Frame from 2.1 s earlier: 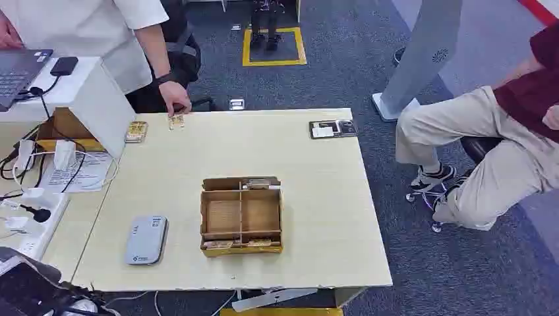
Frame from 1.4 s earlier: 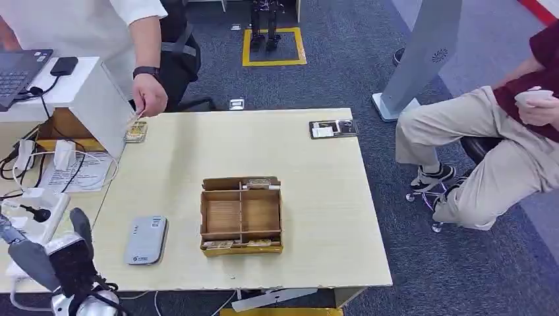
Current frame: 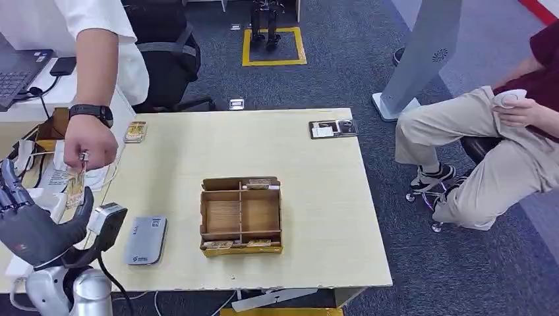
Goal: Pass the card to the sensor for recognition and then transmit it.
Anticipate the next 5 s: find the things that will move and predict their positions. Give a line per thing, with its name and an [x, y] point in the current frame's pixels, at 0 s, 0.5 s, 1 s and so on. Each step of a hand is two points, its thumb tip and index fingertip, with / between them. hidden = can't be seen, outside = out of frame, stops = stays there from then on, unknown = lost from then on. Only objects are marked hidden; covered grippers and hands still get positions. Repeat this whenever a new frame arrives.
yellow printed card: [76, 186] [59, 179] [62, 177] [66, 177] [56, 195] [39, 224] [58, 240] [103, 243] [123, 243] [142, 243] [154, 240]
white handheld controller: [510, 101] [511, 98] [509, 100] [527, 121] [537, 144] [538, 160] [527, 150] [514, 146] [500, 136] [486, 127] [476, 124]
grey robot hand: [88, 187]/[8, 160] [61, 186]/[52, 177] [58, 185]/[54, 180] [61, 187]/[58, 182] [53, 202]/[48, 197] [38, 228]/[33, 222] [58, 244]/[53, 237] [100, 246]/[99, 240] [123, 246]/[121, 239] [145, 245]/[144, 238] [158, 242]/[157, 234]
standing person's right-side hand with watch: [76, 168]/[86, 169] [66, 161]/[75, 161] [72, 162]/[76, 170] [80, 143]/[83, 156] [80, 114]/[87, 125] [78, 86]/[88, 104] [77, 87]/[86, 103] [77, 87]/[86, 103] [86, 103]/[97, 118] [94, 118]/[108, 133] [109, 142]/[124, 157]
seated person's hand: [514, 97]/[502, 103] [515, 94]/[502, 99] [514, 97]/[500, 102] [537, 116]/[519, 125] [548, 137]/[530, 147] [548, 153]/[528, 163] [535, 147]/[516, 153] [523, 143]/[505, 149] [507, 133]/[490, 139] [491, 123]/[476, 129] [480, 120]/[466, 126]

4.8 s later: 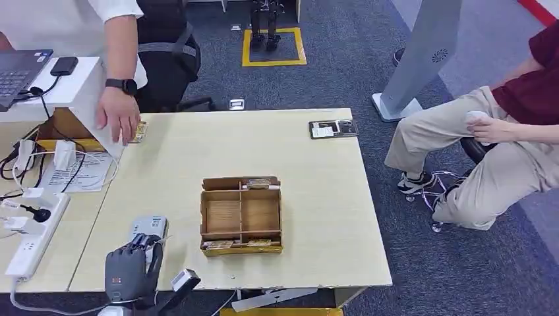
yellow printed card: [154, 244] [156, 234] [159, 227] [169, 226] [179, 225] [169, 217] [154, 209] [143, 198] [137, 183] [143, 159] [146, 137]
grey card reader: [146, 240] [157, 234] [166, 230] stops
white handheld controller: [478, 121] [474, 129] [471, 134] [472, 132] [472, 130] [473, 122] [473, 112] [472, 104] [469, 100] [483, 94] [516, 90]
grey robot hand: [158, 245]/[157, 237] [157, 236]/[156, 229] [159, 228]/[157, 221] [172, 227]/[171, 220] [184, 226]/[184, 218] [172, 218]/[171, 211] [154, 210]/[152, 203] [142, 199]/[137, 193] [141, 185]/[130, 179] [143, 180]/[112, 167] [151, 183]/[97, 162]
standing person's right-side hand with watch: [100, 127]/[115, 141] [123, 165]/[138, 181] [143, 189]/[157, 207] [148, 163]/[161, 179] [152, 136]/[165, 151] [145, 117]/[157, 130] [136, 100]/[146, 110] [133, 106]/[142, 115] [141, 149]/[147, 156] [148, 149]/[152, 155] [147, 133]/[152, 138]
seated person's hand: [481, 117]/[467, 123] [478, 123]/[464, 130] [475, 128]/[462, 136] [476, 127]/[463, 134] [478, 125]/[464, 132] [477, 116]/[463, 124] [477, 105]/[462, 115] [476, 96]/[460, 108] [475, 90]/[458, 104] [491, 83]/[471, 96] [526, 79]/[502, 90]

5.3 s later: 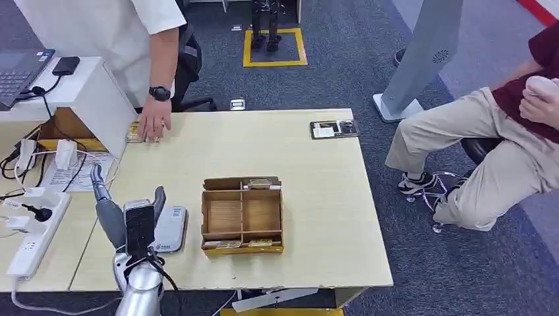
white handheld controller: [541, 90] [544, 85] [546, 80] [542, 79] [532, 82] [522, 88] [511, 93] [507, 95] [504, 97] [502, 99] [500, 100]
grey robot hand: [160, 188]/[97, 165] [184, 214]/[132, 181] [208, 240]/[168, 198] [229, 256]/[198, 208] [248, 264]/[224, 214] [252, 265]/[234, 214] [252, 264]/[239, 214] [253, 260]/[248, 213] [246, 254]/[240, 207] [238, 247]/[232, 201] [236, 244]/[235, 201]
standing person's right-side hand with watch: [140, 134]/[148, 140] [143, 134]/[147, 140] [146, 134]/[147, 140] [139, 134]/[139, 141] [127, 134]/[127, 142] stops
seated person's hand: [554, 80]/[528, 89] [553, 76]/[531, 81] [552, 71]/[535, 73] [550, 71]/[530, 73] [547, 74]/[521, 78] [534, 79]/[509, 82] [518, 84]/[498, 86] [514, 87]/[493, 93] [511, 89]/[492, 95] [509, 91]/[490, 97] [507, 92]/[488, 98]

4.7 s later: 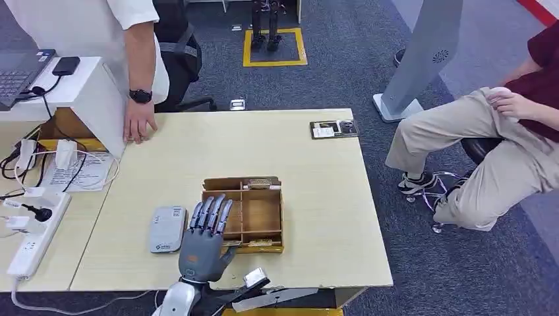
yellow printed card: [227, 244] [227, 244] [227, 241] [227, 222] [220, 200] [204, 173] [187, 146] [166, 138] [156, 135] stops
white handheld controller: [501, 100] [499, 101] [500, 96] [507, 72] [508, 56] [500, 52] [492, 49] [531, 56] hidden hidden hidden
grey robot hand: [236, 246]/[231, 200] [236, 243]/[236, 208] [233, 238]/[234, 231] [230, 223]/[230, 215] [223, 203]/[219, 192] [207, 174]/[197, 158] [192, 146]/[176, 124] [178, 141]/[126, 109] [144, 155]/[55, 128] [101, 181]/[4, 178] [74, 201]/[0, 225]
standing person's right-side hand with watch: [126, 134]/[126, 141] [127, 134]/[126, 141] [129, 133]/[131, 141] [141, 128]/[155, 141] [154, 126]/[173, 142] [172, 129]/[183, 142] [189, 131]/[192, 142] [172, 129]/[176, 135] [152, 130]/[156, 136] [136, 133]/[139, 140] [127, 134]/[129, 141]
seated person's hand: [508, 92]/[489, 98] [506, 93]/[487, 99] [507, 89]/[488, 94] [517, 65]/[496, 68] [519, 49]/[497, 50] [510, 46]/[489, 48] [501, 43]/[480, 45] [537, 47]/[521, 53] outside outside outside

